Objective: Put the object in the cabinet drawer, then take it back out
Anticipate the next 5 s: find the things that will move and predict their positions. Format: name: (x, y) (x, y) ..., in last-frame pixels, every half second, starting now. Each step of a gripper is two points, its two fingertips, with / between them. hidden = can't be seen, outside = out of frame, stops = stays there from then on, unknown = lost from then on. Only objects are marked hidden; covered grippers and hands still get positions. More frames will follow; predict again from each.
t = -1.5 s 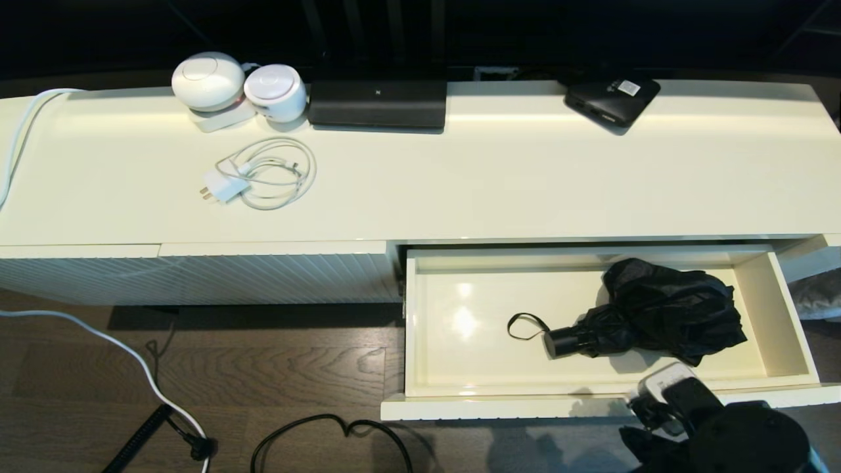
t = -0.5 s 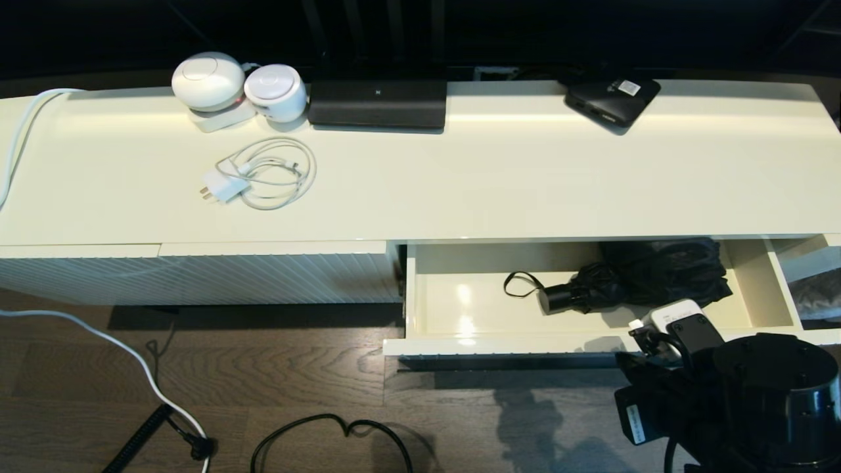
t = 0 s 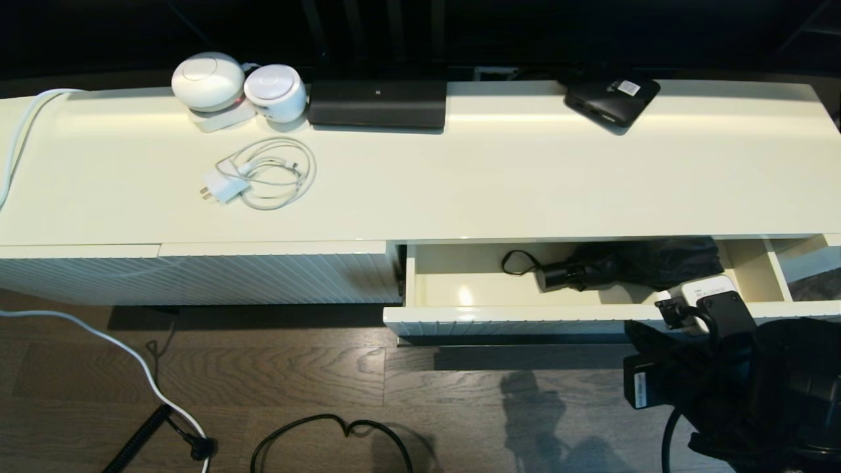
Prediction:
cream cabinet drawer: (589, 263) (587, 254) (585, 244) (583, 233) (581, 219) (579, 209) stops
black folded umbrella: (635, 255) (632, 248) (630, 240) (627, 231) hidden hidden hidden hidden hidden hidden hidden
black robot gripper: (624, 322)/(635, 319) (617, 311)/(627, 309) (609, 300)/(620, 298) (603, 289)/(613, 286) (593, 277)/(603, 275) (582, 268)/(592, 267) (605, 283)/(614, 281) (647, 311)/(655, 308) (697, 344)/(702, 341) (703, 340)/(708, 336) (661, 362)/(664, 350)

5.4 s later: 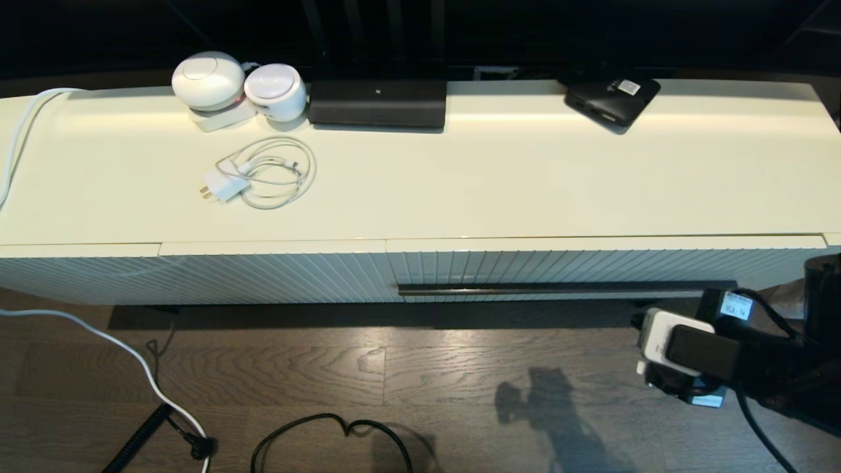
black robot gripper: (637, 364)/(632, 319) (614, 371)/(605, 316) (622, 386)/(614, 330) (627, 374)/(621, 317) (618, 364)/(614, 309) (603, 345)/(602, 296) (596, 330)/(595, 286) (592, 331)/(592, 287) (590, 336)/(589, 291) (588, 341)/(587, 295) (600, 356)/(598, 306)

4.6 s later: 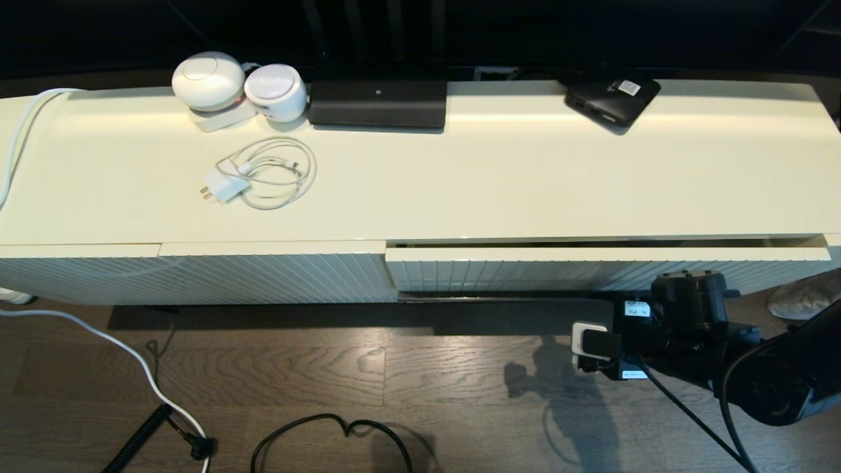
black robot gripper: (587, 342)/(586, 296) (603, 360)/(601, 309) (619, 379)/(617, 323) (650, 370)/(645, 312) (684, 357)/(675, 297) (713, 341)/(701, 280) (680, 301)/(675, 249) (648, 287)/(646, 238) (637, 277)/(638, 232) (641, 268)/(644, 227) (637, 270)/(641, 231)

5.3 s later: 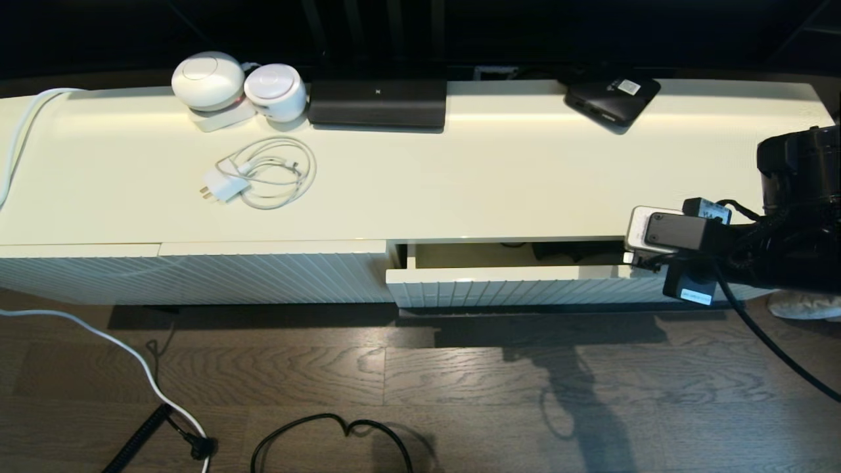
cream cabinet drawer: (582, 231) (582, 232) (585, 242) (589, 268) (594, 296) (600, 327) (603, 338) stops
black folded umbrella: (626, 229) (626, 229) (629, 238) (636, 261) (643, 285) (651, 313) (654, 324) stops
black robot gripper: (633, 273)/(636, 235) (627, 277)/(628, 251) (631, 289)/(631, 265) (641, 324)/(641, 299) (653, 360)/(651, 335) (667, 405)/(664, 377) (680, 423)/(678, 395) (687, 415)/(685, 386) (679, 386)/(680, 356) (673, 365)/(677, 336) (688, 321)/(692, 298)

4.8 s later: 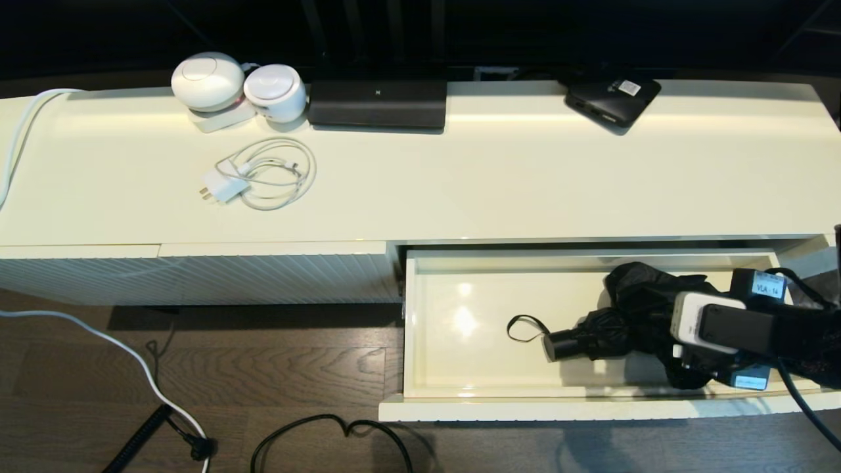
black robot gripper: (675, 355)/(679, 327) (707, 269)/(711, 255) (742, 209)/(747, 203) (766, 193)/(776, 174) (762, 203)/(779, 150) (775, 249)/(785, 189) (794, 300)/(785, 236) (783, 345)/(755, 278) (740, 365)/(715, 292) (715, 367)/(694, 293) (690, 369)/(672, 294)

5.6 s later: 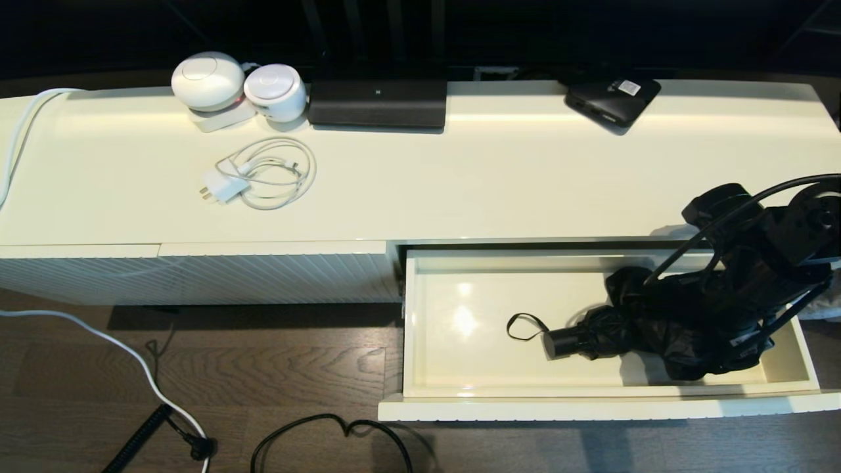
black folded umbrella: (654, 325) (654, 332) (656, 339) (664, 353) (686, 351) (708, 347) (724, 308) (739, 259) (754, 210) (722, 166) (702, 156)
black robot gripper: (671, 360)/(658, 300) (668, 355)/(660, 316) (668, 353)/(662, 326) (677, 366)/(672, 338) (702, 364)/(695, 336) (727, 361)/(719, 332) (746, 318)/(736, 290) (764, 265)/(750, 239) (782, 213)/(765, 188) (746, 169)/(732, 145) (725, 160)/(712, 135)

